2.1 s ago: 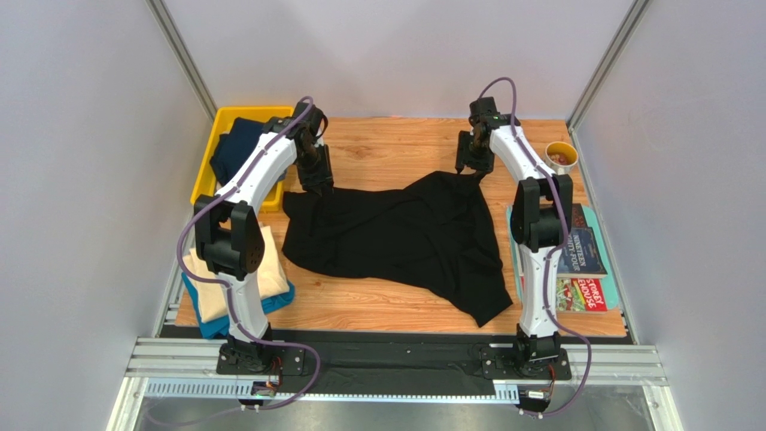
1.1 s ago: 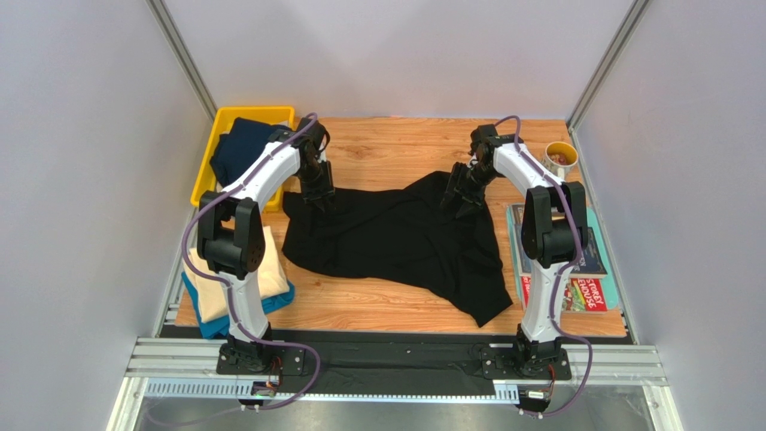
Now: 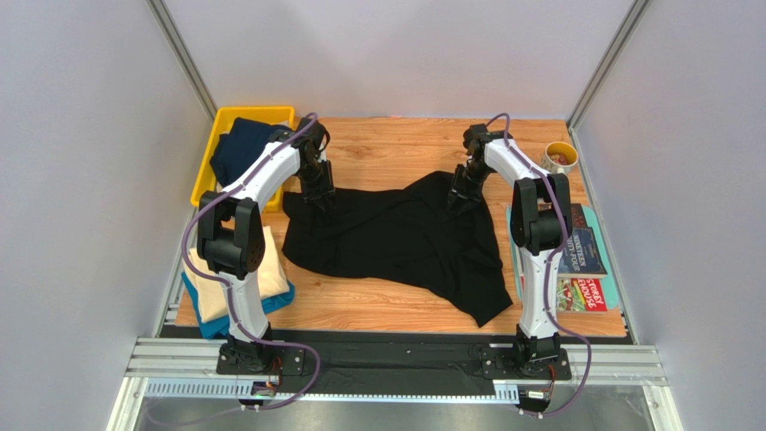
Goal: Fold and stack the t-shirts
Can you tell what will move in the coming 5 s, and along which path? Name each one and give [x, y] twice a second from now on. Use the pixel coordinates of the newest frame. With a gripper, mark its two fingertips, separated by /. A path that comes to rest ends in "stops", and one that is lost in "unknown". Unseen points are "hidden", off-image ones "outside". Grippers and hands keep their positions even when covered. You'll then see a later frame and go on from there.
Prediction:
black t-shirt: [407, 238] [407, 238] [408, 235] [410, 235] [410, 236] [410, 236] [410, 236] [410, 237] [411, 237] [411, 235] [420, 204]
robot's left gripper: [326, 209]/[335, 206] [325, 208]/[334, 205] [302, 190]/[323, 187] [300, 185]/[319, 182] [310, 186]/[327, 183] [308, 188]/[325, 185] [307, 190]/[323, 187] [307, 188]/[323, 185] [311, 186]/[325, 183] [320, 183]/[320, 183] [305, 140]/[305, 140]
robot's right gripper: [449, 210]/[457, 213] [454, 211]/[454, 211] [466, 171]/[466, 171] [485, 163]/[485, 163] [475, 173]/[475, 173] [468, 178]/[468, 178] [459, 175]/[459, 175] [456, 182]/[456, 182] [454, 187]/[454, 187] [459, 190]/[459, 190] [502, 126]/[502, 126]

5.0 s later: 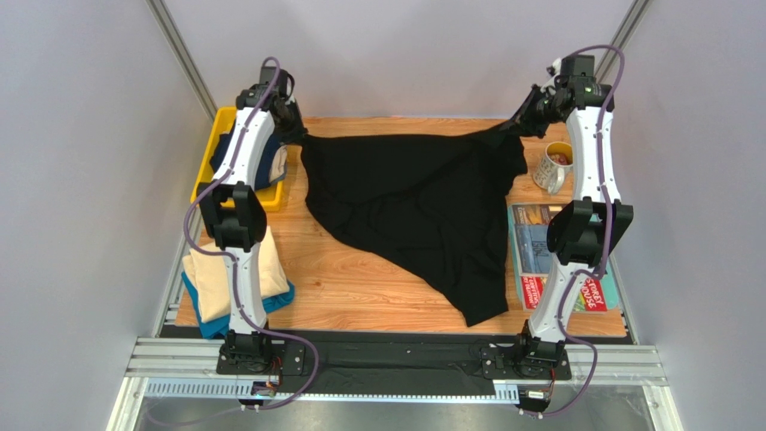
black t-shirt: [420, 205] [423, 181] [417, 156] [413, 141] [401, 150] [385, 205] [380, 217] [382, 217] [414, 189] [409, 179] [413, 185]
robot's left gripper: [305, 144]/[305, 144] [310, 121]/[310, 121] [286, 90]/[286, 90] [244, 100]/[244, 100] [222, 101]/[222, 101] [261, 136]/[261, 136] [270, 140]/[270, 140] [283, 140]/[283, 140] [286, 109]/[286, 109] [243, 108]/[243, 108] [241, 75]/[241, 75]
robot's right gripper: [502, 132]/[502, 132] [493, 80]/[493, 80] [523, 43]/[523, 43] [583, 9]/[583, 9] [587, 8]/[587, 8] [498, 99]/[498, 99] [472, 143]/[472, 143] [479, 141]/[479, 141] [557, 103]/[557, 103] [588, 117]/[588, 117] [642, 62]/[642, 62]

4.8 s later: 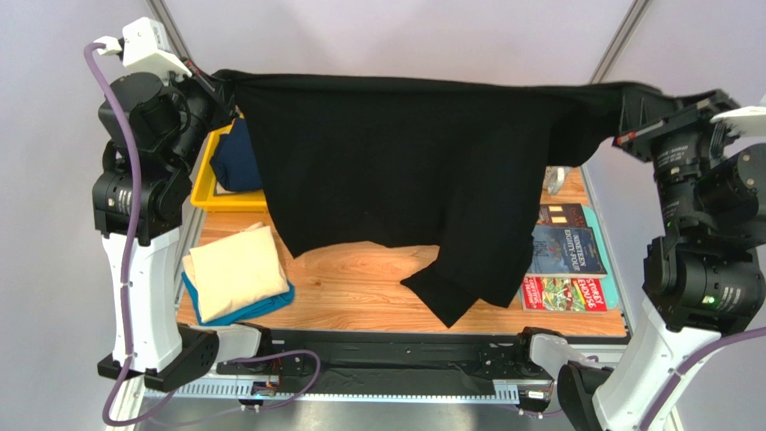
black t-shirt: [414, 170] [409, 219] [402, 230] stops
robot's left gripper: [230, 81]/[230, 81] [287, 133]/[287, 133] [289, 146]/[289, 146] [294, 151]/[294, 151] [298, 154]/[298, 154] [291, 151]/[291, 151] [289, 154]/[289, 154] [293, 151]/[293, 151] [286, 148]/[291, 146] [345, 199]/[349, 199] [343, 221]/[343, 221]
robot's right gripper: [635, 87]/[635, 87] [549, 113]/[549, 113] [498, 154]/[498, 154] [493, 154]/[493, 154] [495, 147]/[495, 147] [485, 137]/[486, 137] [482, 132]/[482, 132] [481, 120]/[494, 125] [488, 139]/[507, 145] [484, 177]/[500, 182] [488, 197]/[488, 197]

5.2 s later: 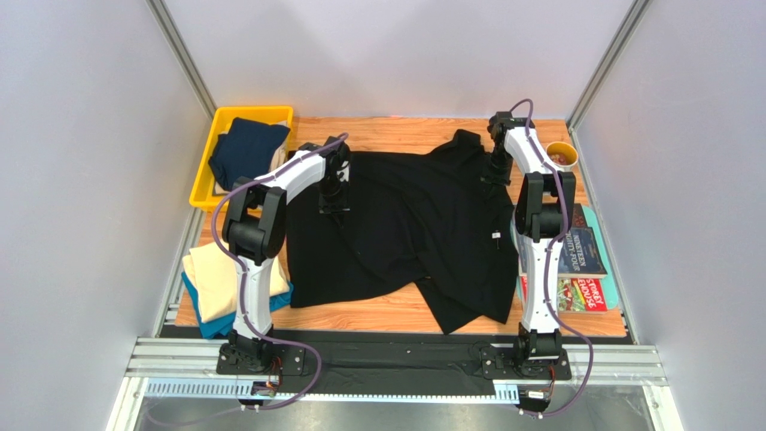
robot's left gripper: [343, 226]/[343, 226] [339, 240]/[339, 240] [339, 243]/[339, 243] [339, 241]/[339, 241] [338, 241]/[338, 241] [339, 242]/[339, 242] [338, 243]/[338, 243] [339, 246]/[339, 246] [339, 250]/[339, 250] [334, 260]/[334, 260] [336, 248]/[337, 248]
robot's right gripper: [488, 198]/[488, 198] [492, 210]/[492, 210] [491, 179]/[500, 183] [469, 157]/[477, 162] [449, 153]/[455, 158] [444, 147]/[450, 153] [473, 153]/[479, 160] [477, 138]/[486, 147] [479, 149]/[486, 156] [471, 148]/[477, 154] [468, 135]/[475, 145]

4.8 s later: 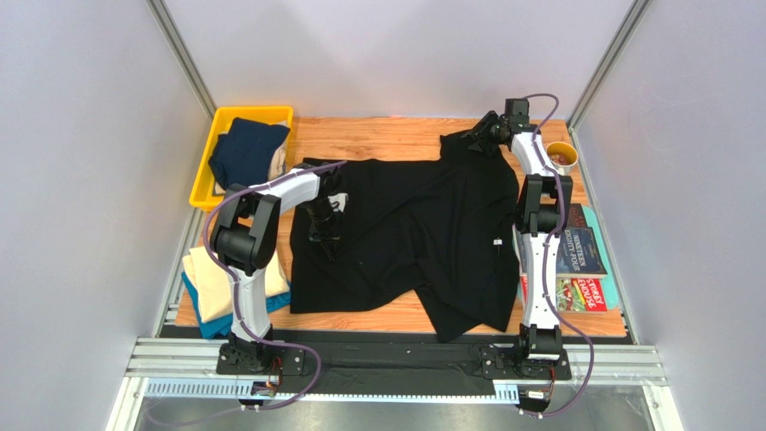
robot's left gripper: [333, 258]/[333, 258] [344, 225]/[346, 225] [343, 226]/[345, 226] [342, 229]/[345, 229] [342, 230]/[345, 230] [339, 233]/[342, 233] [339, 233]/[341, 233] [336, 240]/[338, 240] [338, 238]/[340, 238] [342, 235]/[343, 235] [347, 224]/[348, 224]
robot's right gripper: [464, 138]/[471, 147] [498, 123]/[505, 134] [485, 134]/[492, 145] [486, 131]/[492, 142] [490, 123]/[495, 135] [489, 126]/[493, 137] [484, 130]/[490, 140] [482, 142]/[483, 143] [481, 149]/[481, 149] [487, 141]/[487, 141] [488, 143]/[488, 143]

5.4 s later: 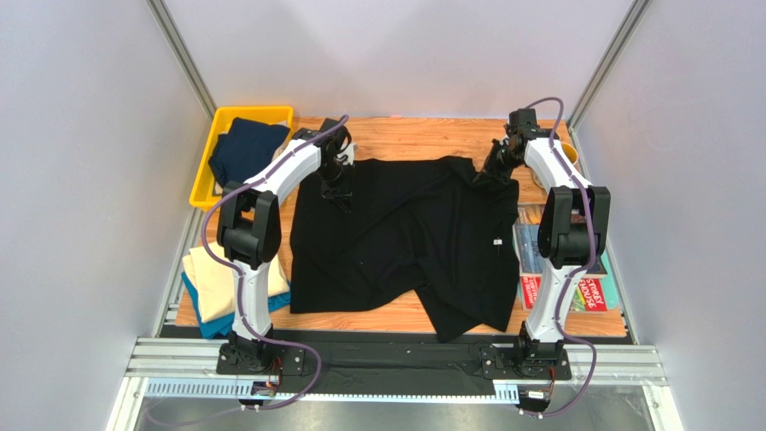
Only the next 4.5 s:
robot's left gripper: [349, 210]/[351, 210] [349, 211]/[350, 211] [347, 216]/[349, 216] [346, 220]/[348, 220] [336, 186]/[338, 186] [309, 178]/[317, 177] [307, 173]/[315, 171] [301, 167]/[309, 164] [302, 169]/[310, 166] [308, 172]/[314, 170]
robot's right gripper: [477, 182]/[477, 182] [481, 190]/[492, 196] [479, 195]/[490, 200] [483, 198]/[483, 198] [480, 198]/[480, 198] [478, 189]/[478, 189] [478, 186]/[478, 186] [476, 185]/[478, 186] [472, 186]/[485, 194] [474, 183]/[486, 192]

